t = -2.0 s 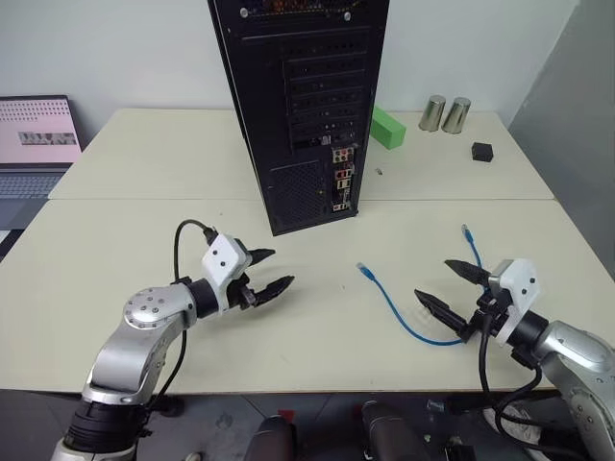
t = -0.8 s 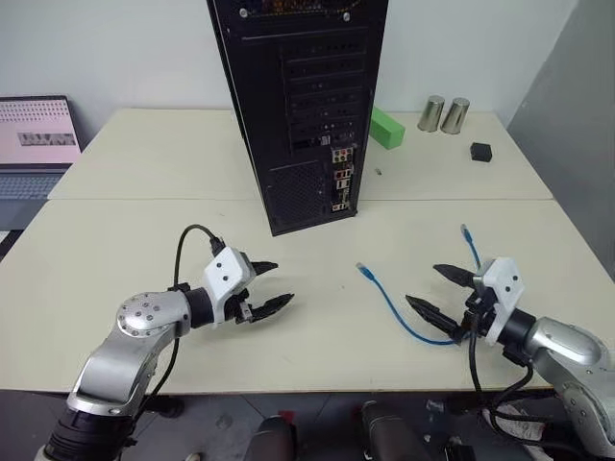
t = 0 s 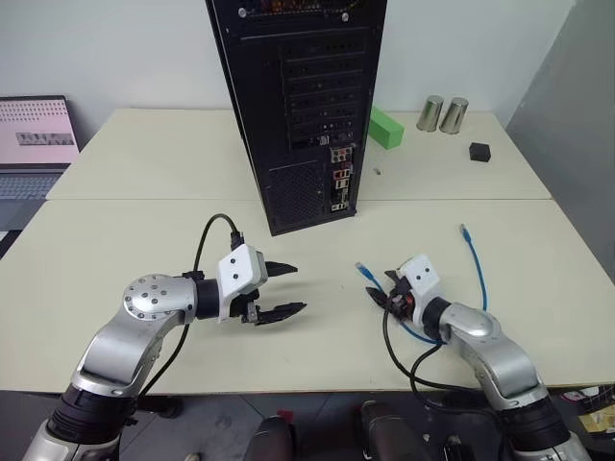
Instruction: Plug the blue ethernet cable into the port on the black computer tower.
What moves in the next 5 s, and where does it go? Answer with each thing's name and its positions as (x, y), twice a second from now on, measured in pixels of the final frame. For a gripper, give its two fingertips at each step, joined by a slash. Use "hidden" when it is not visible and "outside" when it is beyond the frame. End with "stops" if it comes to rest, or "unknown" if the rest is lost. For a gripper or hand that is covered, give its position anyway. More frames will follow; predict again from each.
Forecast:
blue ethernet cable: (435, 302) (438, 299) (426, 297) (424, 297) (424, 297) (426, 294) (429, 290) (431, 285) (430, 286) (429, 280) (410, 253)
left gripper: (298, 270)/(307, 304) (302, 263)/(309, 298) (326, 268)/(327, 303) (331, 283)/(329, 296) (332, 287)/(331, 296) (338, 281)/(337, 292) (346, 270)/(344, 282) (355, 259)/(351, 273) (353, 261)/(350, 273) (325, 231)/(336, 273) (273, 205)/(316, 221)
right gripper: (384, 272)/(365, 287) (373, 281)/(370, 285) (350, 288)/(348, 294) (347, 290)/(345, 296) (347, 288)/(344, 302) (360, 279)/(354, 298) (359, 272)/(353, 286) (358, 264)/(351, 275) (356, 266)/(351, 272) (360, 253)/(356, 257) (354, 191)/(349, 194)

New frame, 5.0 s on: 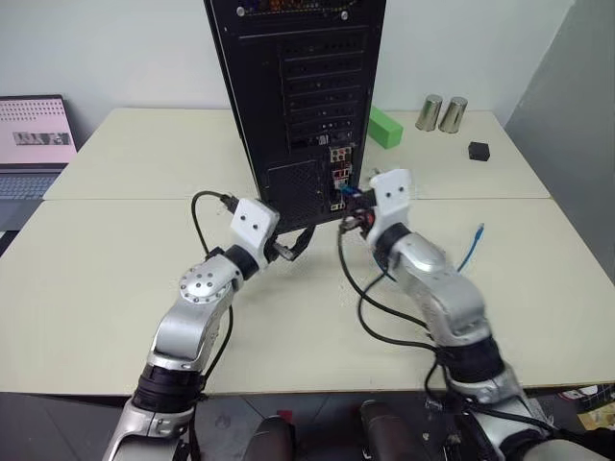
blue ethernet cable: (410, 253) (409, 247) (409, 243) (409, 243) (409, 243) (408, 243) (407, 243) (404, 243) (403, 243) (399, 241) (398, 241)
right gripper: (354, 191)/(349, 194) (350, 184)/(346, 186) (351, 179)/(346, 181) (350, 178)/(346, 180) (350, 178)/(345, 180) (350, 178)/(345, 180) (347, 178)/(342, 180) (345, 177)/(340, 179) (343, 176)/(339, 177) (339, 174)/(334, 176) (345, 183)/(331, 188)

